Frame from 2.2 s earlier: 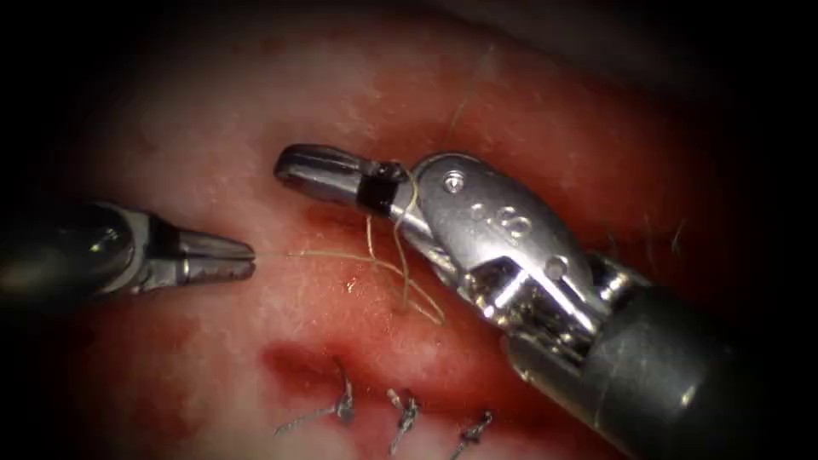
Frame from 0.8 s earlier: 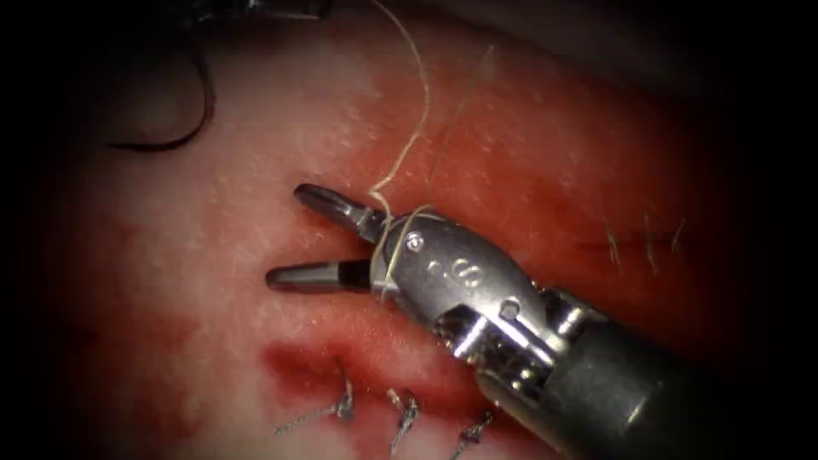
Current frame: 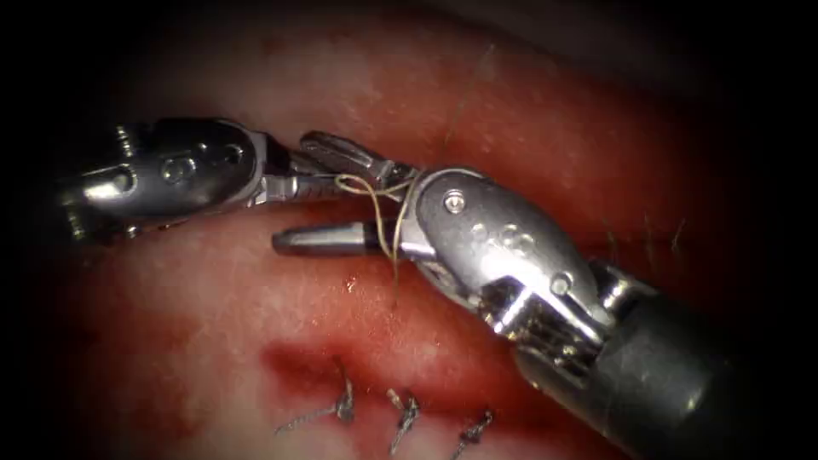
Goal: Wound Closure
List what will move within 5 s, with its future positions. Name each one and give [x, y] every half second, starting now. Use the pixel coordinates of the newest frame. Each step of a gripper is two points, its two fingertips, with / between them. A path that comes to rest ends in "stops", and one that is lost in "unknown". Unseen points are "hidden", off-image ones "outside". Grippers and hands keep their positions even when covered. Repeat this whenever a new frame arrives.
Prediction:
curved suture needle: hidden [176, 202] hidden [226, 232] [232, 224] [229, 173] [236, 32] hidden hidden hidden hidden
thin tan suture thread: [394, 198] [440, 210] [461, 198] [466, 180] [465, 168] [466, 174] [436, 207] [423, 218] [420, 224] stops
left gripper: [355, 175]/[353, 190] [356, 253]/[357, 272] [383, 211]/[383, 230] [386, 142]/[386, 160] [389, 123]/[389, 141] [371, 96]/[371, 114] outside outside outside outside outside
right gripper: [303, 139]/[274, 241] [403, 104]/[360, 187] [462, 96]/[409, 154] [488, 83]/[430, 128] [475, 73]/[425, 108] [453, 118]/[446, 126] [420, 235]/[413, 244] [391, 314]/[383, 324] [375, 349]/[367, 359] [365, 364]/[358, 374] [356, 380]/[349, 389]

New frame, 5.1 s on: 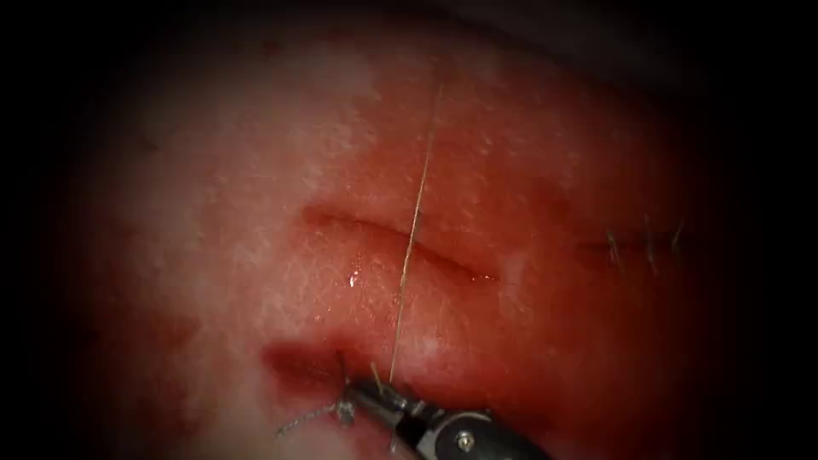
curved suture needle: hidden hidden hidden hidden hidden hidden [150, 163] [166, 206] [195, 199] [209, 194] [205, 198]
thin tan suture thread: [417, 227] [420, 233] [421, 233] [417, 240] [403, 238] [378, 215] [352, 259] [390, 270] [417, 258] stops
left gripper: outside outside outside outside outside outside [293, 54]/[290, 65] [324, 121]/[323, 136] [369, 117]/[369, 131] [384, 111]/[384, 125] [381, 115]/[380, 129]
right gripper: [354, 383]/[348, 392] [355, 393]/[349, 403] [348, 401]/[341, 411] [345, 395]/[328, 424] [346, 328]/[302, 407] [303, 232]/[266, 312] [292, 146]/[259, 219] [336, 113]/[317, 182] [352, 167]/[366, 238] [361, 247]/[393, 308] [375, 302]/[404, 343]

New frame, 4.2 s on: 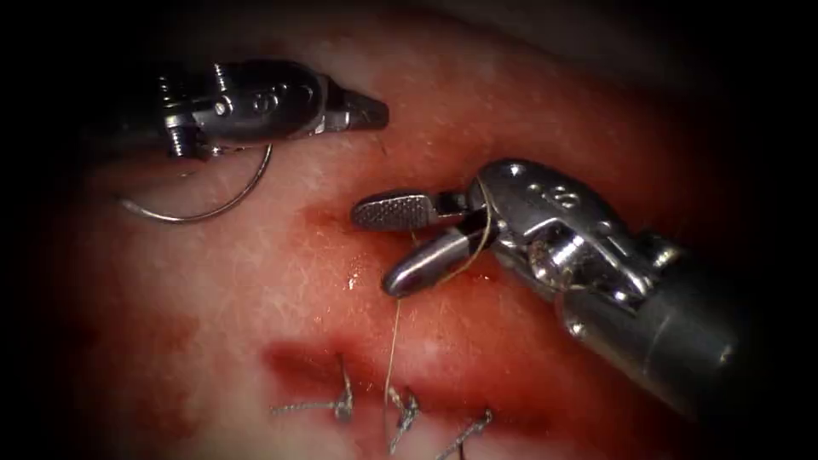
curved suture needle: [211, 192] [207, 196] [203, 200] [202, 202] [203, 203] [194, 216] [152, 293] [112, 381] hidden hidden hidden
thin tan suture thread: [424, 256] [422, 258] [420, 261] [419, 262] [417, 262] [413, 257] [401, 251] [397, 262] [406, 284] [401, 293] [393, 299]
left gripper: [386, 109]/[386, 123] [383, 113]/[382, 127] [380, 117]/[379, 131] [378, 118]/[376, 132] [376, 117]/[375, 131] [366, 125]/[364, 140] [312, 201]/[311, 216] [254, 293]/[253, 309] outside outside outside
right gripper: [353, 213]/[386, 287] [367, 269]/[397, 322] [380, 324]/[408, 357] [378, 354]/[406, 379] [365, 367]/[395, 394] [367, 364]/[389, 384] [392, 310]/[399, 319] [407, 245]/[412, 255] [410, 225]/[414, 237] [413, 210]/[417, 222] [417, 196]/[420, 207]

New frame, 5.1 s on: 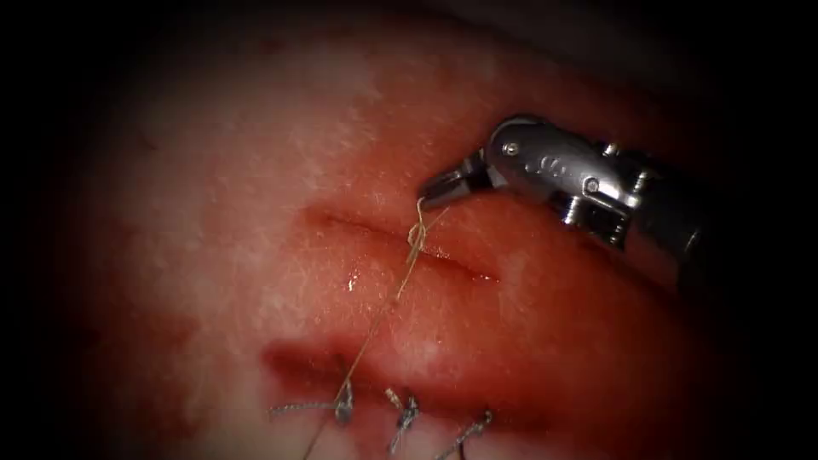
curved suture needle: hidden hidden hidden hidden hidden hidden hidden hidden [96, 307] [100, 291] [107, 282]
thin tan suture thread: [391, 300] [396, 293] [402, 286] [402, 284] [401, 284] [407, 274] [394, 271] [364, 197] [364, 181] [351, 179] [361, 179]
left gripper: outside outside outside outside outside outside outside [153, 280]/[152, 305] [226, 239]/[225, 258] [238, 226]/[238, 245] [240, 208]/[240, 225]
right gripper: [418, 193]/[421, 204] [419, 177]/[421, 188] [420, 161]/[422, 171] [417, 158]/[418, 169] [414, 158]/[416, 170] [432, 113]/[436, 172] [525, 42]/[519, 116] [455, 65]/[448, 149] [386, 96]/[382, 180] [381, 92]/[376, 171] [312, 81]/[308, 162]

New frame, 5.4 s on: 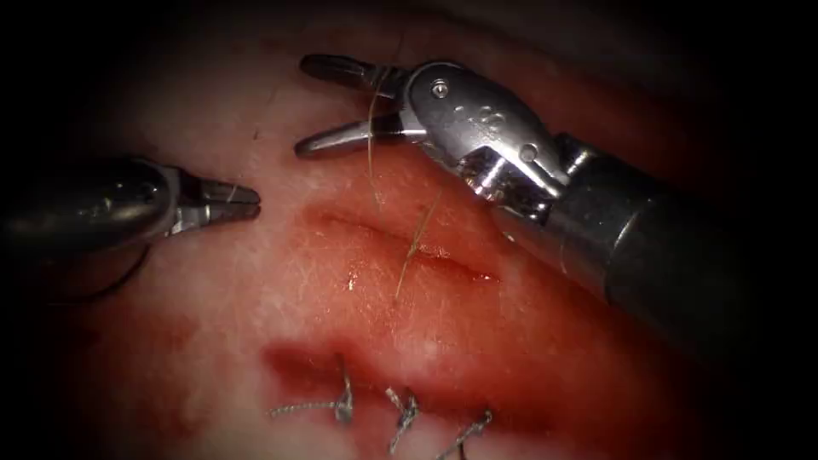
curved suture needle: [112, 277] hidden [123, 345] [107, 335] [92, 326] hidden [202, 112] hidden hidden hidden hidden
thin tan suture thread: [377, 179] [373, 192] [390, 215] [399, 216] [409, 217] [399, 198] [432, 198] [429, 214] [424, 222] [423, 231] [421, 239]
left gripper: [258, 197]/[258, 211] [323, 254]/[323, 270] [348, 383]/[348, 402] [335, 374]/[335, 392] [322, 364]/[322, 381] [295, 299]/[295, 316] [343, 0]/[341, 8] outside outside outside outside
right gripper: [300, 63]/[295, 149] [288, 56]/[281, 147] [341, 55]/[314, 130] [382, 65]/[348, 129] [423, 75]/[382, 128] [413, 101]/[408, 111] [392, 166]/[386, 178] [380, 249]/[373, 260] [385, 296]/[379, 308] [370, 347]/[365, 359] [374, 349]/[365, 370]

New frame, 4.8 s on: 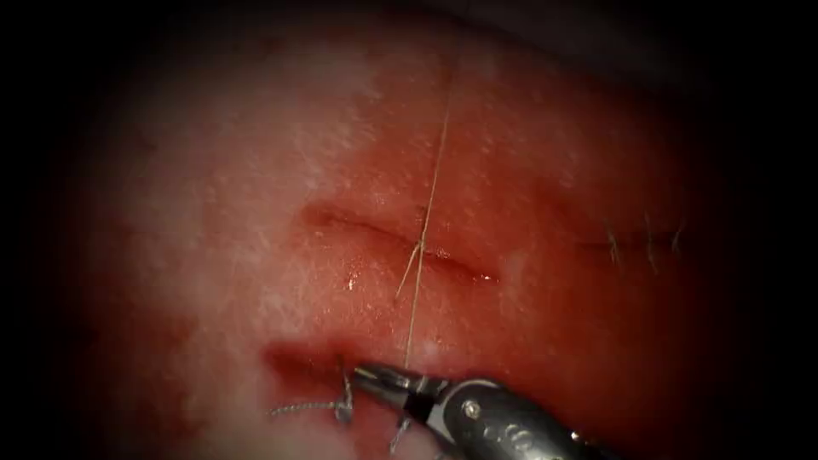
thin tan suture thread: [422, 236] [420, 244] [418, 251] [417, 253] [416, 250] [415, 248] [414, 246] [416, 246] [418, 251] [420, 264] [417, 275]
right gripper: [357, 369]/[351, 379] [410, 308]/[393, 350] [463, 247]/[435, 320] [458, 180]/[425, 244] [407, 154]/[373, 207] [379, 153]/[344, 205] [363, 157]/[328, 209] [359, 160]/[331, 201] [380, 169]/[370, 195] [562, 129]/[544, 193] [629, 157]/[613, 221]

